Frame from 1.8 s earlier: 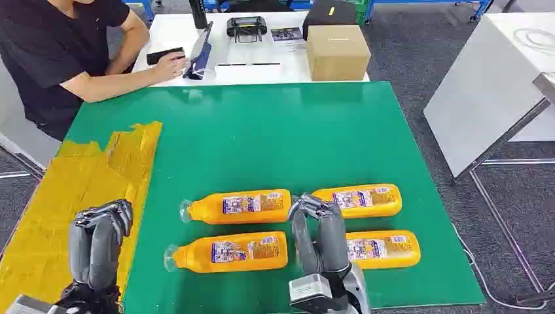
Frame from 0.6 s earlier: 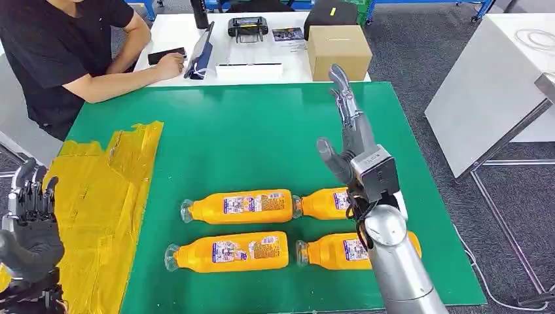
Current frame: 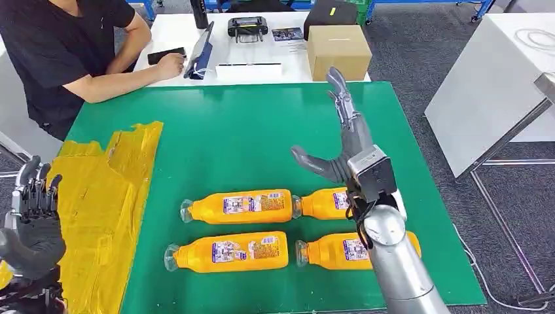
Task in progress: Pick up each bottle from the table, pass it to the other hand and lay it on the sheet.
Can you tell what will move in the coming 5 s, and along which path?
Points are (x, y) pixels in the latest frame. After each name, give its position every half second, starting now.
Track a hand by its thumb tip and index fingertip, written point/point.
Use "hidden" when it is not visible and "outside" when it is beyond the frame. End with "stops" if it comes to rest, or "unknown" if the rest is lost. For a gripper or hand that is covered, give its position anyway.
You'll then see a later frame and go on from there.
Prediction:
left robot hand: (2, 236)/(36, 157) (1, 234)/(28, 157) (0, 233)/(20, 156) (10, 241)/(28, 160) (42, 254)/(67, 168) (67, 259)/(93, 172) (71, 264)/(97, 175) (77, 259)/(102, 174) (81, 255)/(105, 171) (86, 248)/(109, 168) (91, 239)/(114, 164)
right robot hand: (294, 150)/(332, 69) (297, 149)/(325, 71) (298, 148)/(319, 73) (293, 164)/(317, 88) (290, 205)/(305, 133) (278, 241)/(279, 173) (266, 251)/(267, 182) (268, 247)/(268, 178) (262, 246)/(265, 177) (257, 251)/(254, 185) (252, 254)/(240, 201)
human hand on the left: (180, 54)/(185, 58) (180, 54)/(185, 58) (180, 53)/(186, 57) (182, 49)/(191, 53) (185, 48)/(198, 51) (186, 49)/(199, 54) (185, 49)/(197, 53) (180, 47)/(187, 53) (177, 49)/(183, 56) stops

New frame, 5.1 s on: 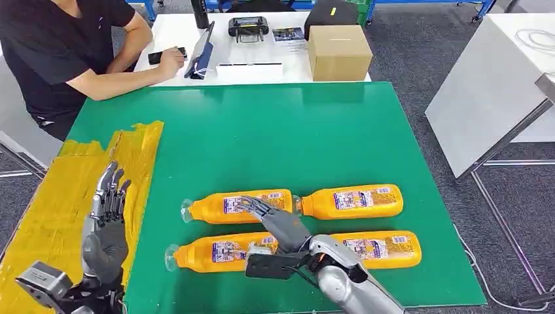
orange bottle: (228, 252) (228, 252) (228, 252) (231, 249) (229, 249) (221, 248) (215, 233) (198, 224) (178, 217) (156, 221) (136, 237)
left robot hand: (92, 238)/(114, 163) (89, 240)/(112, 165) (86, 242)/(111, 166) (84, 248)/(107, 173) (76, 246)/(100, 172) (35, 245)/(57, 185) (69, 245)/(64, 199) (103, 249)/(86, 206) (132, 254)/(109, 211) (151, 255)/(125, 209) (151, 251)/(127, 201)
right robot hand: (251, 254)/(237, 205) (250, 262)/(234, 218) (248, 269)/(231, 231) (255, 273)/(239, 231) (254, 273)/(236, 231) (246, 272)/(233, 230) (242, 266)/(234, 217) (231, 261)/(222, 208) (218, 256)/(207, 201) (203, 260)/(190, 206) (186, 272)/(171, 222)

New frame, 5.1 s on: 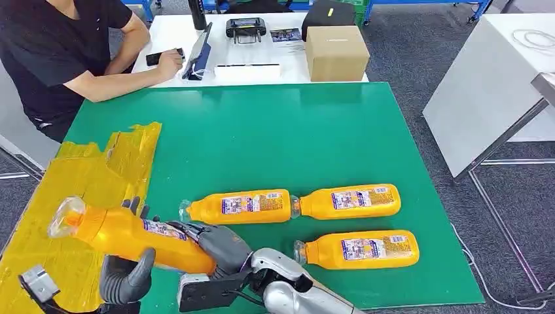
orange bottle: (134, 239) (132, 242) (131, 244) (129, 240) (94, 217) (86, 245) (91, 259) (107, 252) (110, 245) (113, 241) (113, 240)
left robot hand: (151, 251)/(127, 200) (150, 249)/(130, 207) (152, 249)/(133, 209) (152, 247)/(129, 206) (118, 230)/(89, 190) (112, 259)/(103, 216) (119, 271)/(121, 228) (135, 266)/(135, 220) (141, 261)/(132, 213) (85, 236)/(87, 164) (50, 211)/(69, 149)
right robot hand: (184, 273)/(169, 223) (181, 276)/(166, 224) (180, 277)/(165, 224) (200, 258)/(194, 194) (229, 185)/(225, 137) (232, 176)/(228, 132) (226, 179)/(223, 131) (221, 189)/(214, 138) (224, 201)/(211, 146) (233, 204)/(223, 152) (238, 214)/(226, 166)

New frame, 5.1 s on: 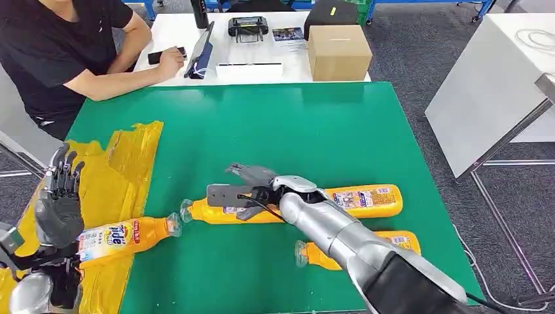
orange bottle: (113, 240) (113, 240) (111, 239) (95, 232) (53, 211) hidden (146, 66) (158, 64) (171, 62) stops
orange bottle: (237, 206) (237, 206) (243, 213) (244, 207) (235, 175) (212, 141) (171, 155) (135, 191) (121, 215) (121, 221) (111, 225)
left robot hand: (42, 205)/(65, 146) (37, 200)/(64, 140) (34, 192)/(62, 134) (39, 186)/(66, 133) (46, 190)/(70, 148) (92, 204)/(89, 165) (140, 215)/(114, 176) (154, 223)/(127, 176) (151, 226)/(137, 178) (149, 229)/(142, 192) (139, 235)/(128, 200)
right robot hand: (238, 217)/(226, 170) (251, 230)/(234, 186) (269, 236)/(250, 194) (270, 228)/(257, 188) (255, 206)/(253, 164) (229, 182)/(238, 134) (200, 202)/(205, 147) (178, 232)/(172, 179) (167, 247)/(157, 199) (165, 252)/(156, 205) (181, 240)/(175, 189)
human hand on the left: (177, 49)/(184, 56) (119, 23)/(130, 22) (78, 143)/(84, 156) (43, 216)/(34, 232) (31, 179)/(20, 201) outside (145, 82)/(164, 101) (154, 80)/(169, 97) (154, 67)/(165, 81) (139, 46)/(148, 60) (136, 43)/(147, 56)
human hand on the right: outside outside (99, 78)/(108, 85) (93, 80)/(102, 86) (89, 81)/(99, 86) (93, 80)/(102, 86) (107, 71)/(117, 73) (122, 64)/(132, 62) (133, 57)/(142, 55) (137, 49)/(146, 48) outside

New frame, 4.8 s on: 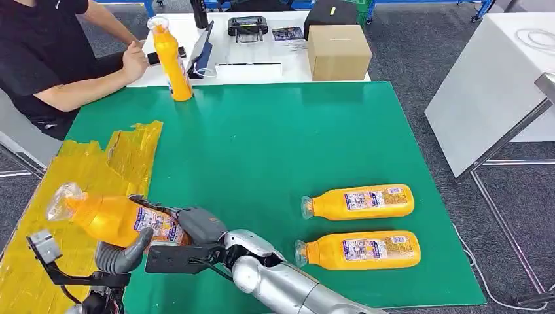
orange bottle: (121, 221) (96, 232) (72, 242) (95, 259) (100, 236) (98, 243) (97, 250) (97, 245) (78, 234) (16, 207) (57, 143)
left robot hand: (148, 230)/(137, 197) (124, 242)/(115, 205) (101, 255)/(93, 213) (120, 272)/(119, 233) (121, 258)/(114, 213) (115, 261)/(106, 216) (109, 264)/(98, 218) (70, 256)/(65, 200) (31, 249)/(50, 193) (27, 243)/(52, 186) (34, 235)/(59, 181)
right robot hand: (165, 253)/(156, 206) (206, 221)/(204, 163) (246, 188)/(252, 121) (252, 193)/(251, 126) (269, 202)/(265, 136) (290, 222)/(284, 158) (310, 243)/(304, 180) (352, 269)/(339, 208) (386, 274)/(367, 218) (392, 273)/(374, 220) (386, 273)/(370, 225)
human hand on the left: (135, 42)/(146, 56) (138, 44)/(148, 57) (140, 46)/(150, 59) (140, 45)/(149, 58) (141, 48)/(151, 61) (102, 62)/(112, 74) (63, 77)/(74, 88) (60, 197)/(31, 231) (42, 204)/(24, 238) outside outside

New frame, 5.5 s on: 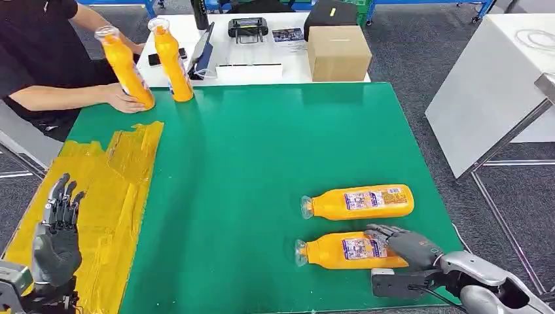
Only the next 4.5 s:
orange bottle: (171, 62) (176, 62) (183, 63) stops
orange bottle: (127, 70) (153, 69) (160, 71) stops
orange bottle: (360, 250) (359, 254) (347, 246) (298, 201) (246, 156) (166, 175) (136, 209) (126, 227) (122, 228) (98, 231)
left robot hand: (42, 227)/(67, 175) (49, 228)/(77, 168) (60, 222)/(87, 165) (62, 226)/(88, 173) (119, 224)/(115, 170) (160, 227)/(130, 183) (163, 234)/(135, 182) (159, 239)/(139, 193) (157, 237)/(138, 201) (137, 234)/(111, 202)
right robot hand: (378, 274)/(365, 231) (370, 276)/(358, 233) (358, 270)/(350, 227) (311, 239)/(311, 188) (259, 205)/(267, 151) (198, 226)/(198, 167) (176, 248)/(168, 195) (169, 259)/(159, 210) (184, 253)/(174, 201) (230, 237)/(225, 177)
human hand on the left: (124, 85)/(144, 105) (147, 84)/(165, 104) (152, 81)/(164, 102) (145, 63)/(154, 78) (142, 56)/(152, 71) stops

